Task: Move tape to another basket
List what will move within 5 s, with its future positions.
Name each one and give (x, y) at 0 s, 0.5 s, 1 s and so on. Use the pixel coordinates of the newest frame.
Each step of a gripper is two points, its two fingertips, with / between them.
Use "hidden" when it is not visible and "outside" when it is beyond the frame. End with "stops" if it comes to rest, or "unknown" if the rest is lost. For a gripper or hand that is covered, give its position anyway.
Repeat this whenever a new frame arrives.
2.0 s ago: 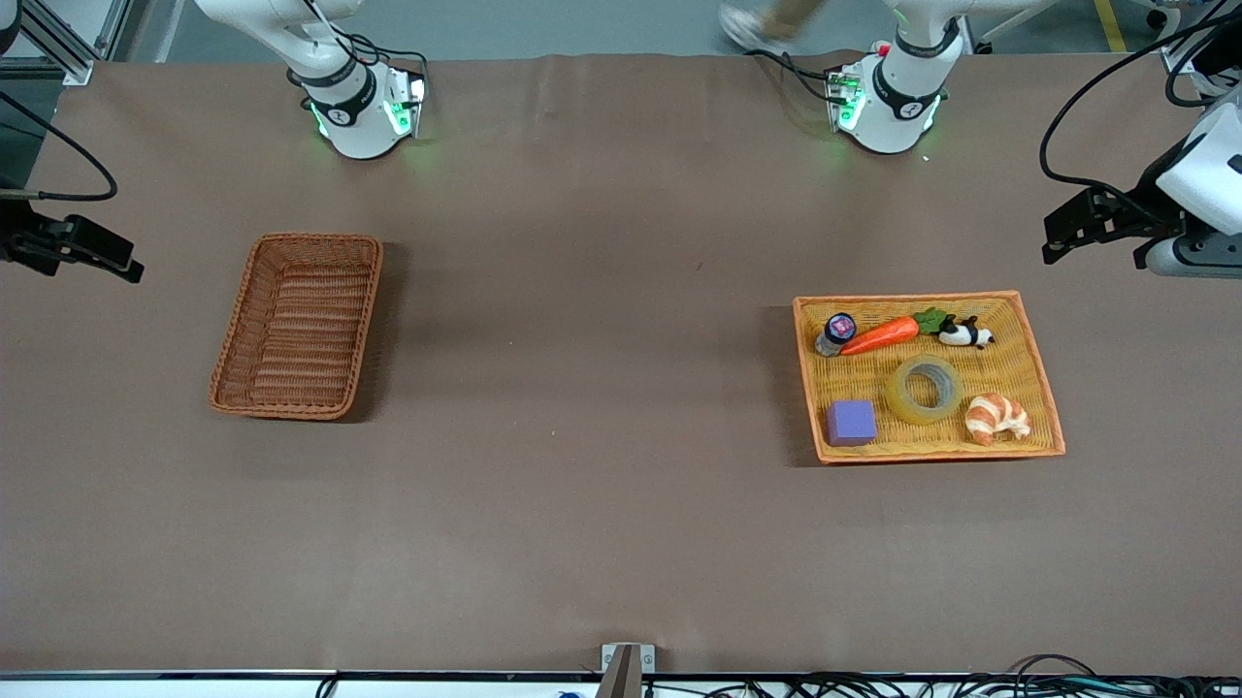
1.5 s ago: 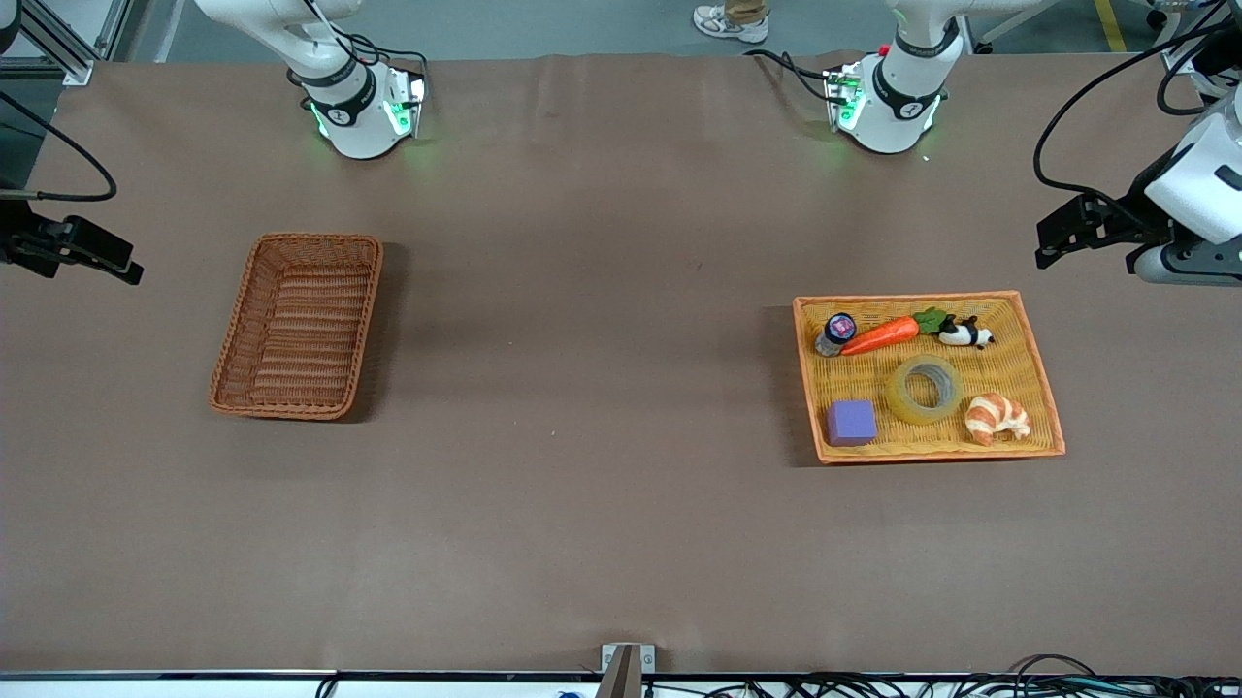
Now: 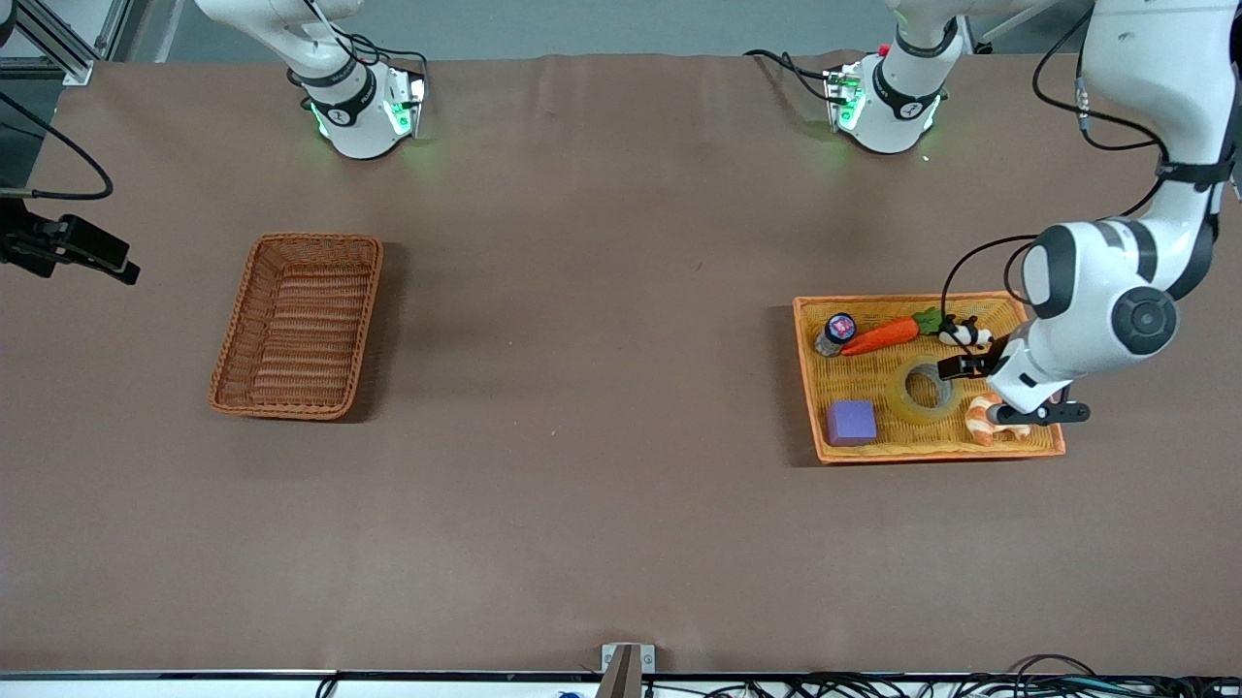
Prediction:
yellowish tape roll: (924, 390) (924, 390) (927, 391) (851, 382) (700, 363) (597, 363) (562, 363) (548, 363) stops
robot's left gripper: (944, 375)/(997, 372) (932, 385)/(970, 383) (953, 390)/(965, 389) (870, 380)/(883, 380) (720, 360)/(733, 360) (613, 359)/(624, 360) (551, 351)/(575, 354) (576, 338)/(631, 339) (698, 365)/(764, 362) (818, 355)/(890, 352) (960, 308)/(1036, 311)
robot's right gripper: (55, 270)/(132, 277) (54, 270)/(132, 277) (55, 270)/(132, 277) (55, 270)/(133, 277) (55, 270)/(133, 277) (55, 270)/(133, 277) (56, 270)/(134, 277) (105, 280)/(179, 281) (342, 366)/(409, 354) (490, 369)/(544, 357) (494, 370)/(545, 360)

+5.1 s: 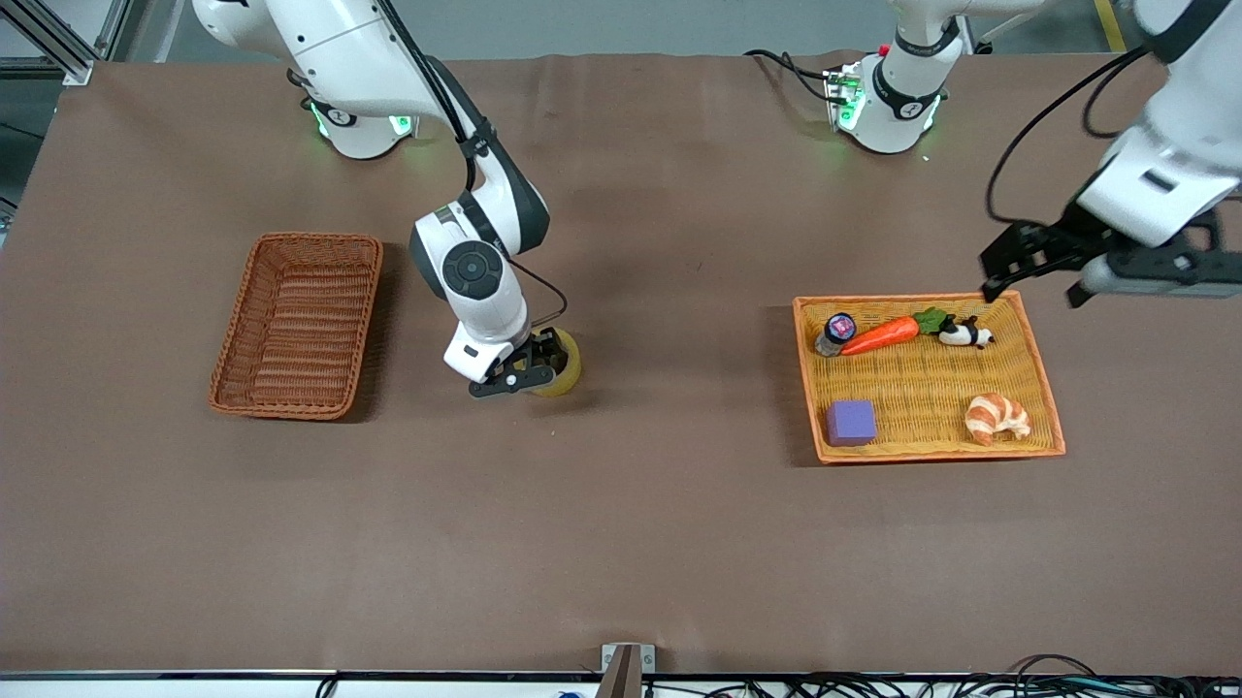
yellowish tape roll: (547, 363) (547, 363) (536, 363) (451, 363) (313, 345) (300, 324) stops
robot's left gripper: (987, 298)/(1066, 302) (1023, 269)/(1101, 272) (1008, 280)/(1085, 283) (1008, 288)/(1085, 291) (1010, 295)/(1087, 297) stops
robot's right gripper: (494, 371)/(545, 361) (503, 376)/(543, 367) (515, 370)/(526, 368) (419, 369)/(433, 369) (263, 355)/(277, 353) (266, 331)/(278, 330) (273, 327)/(285, 325) (270, 325)/(287, 323) (239, 331)/(291, 325) (171, 317)/(241, 319) (74, 258)/(161, 263)

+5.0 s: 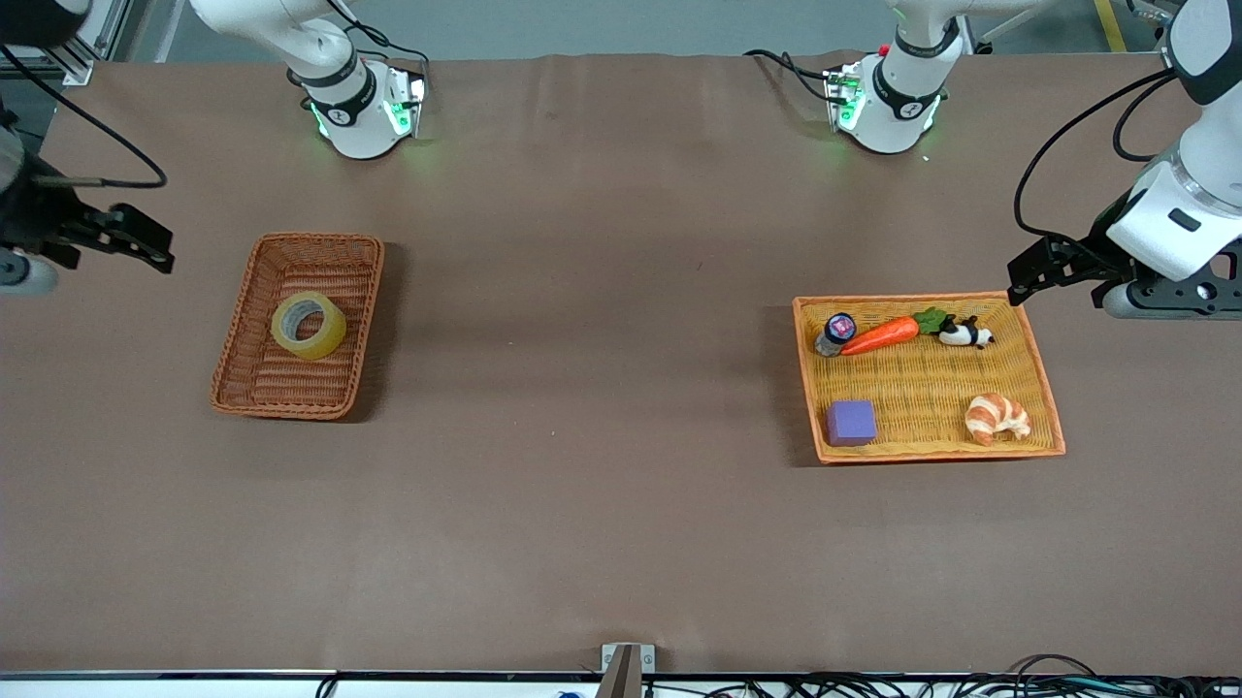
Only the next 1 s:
robot's right gripper: (79, 261)/(166, 265) (10, 254)/(90, 265) (4, 265)/(83, 276)

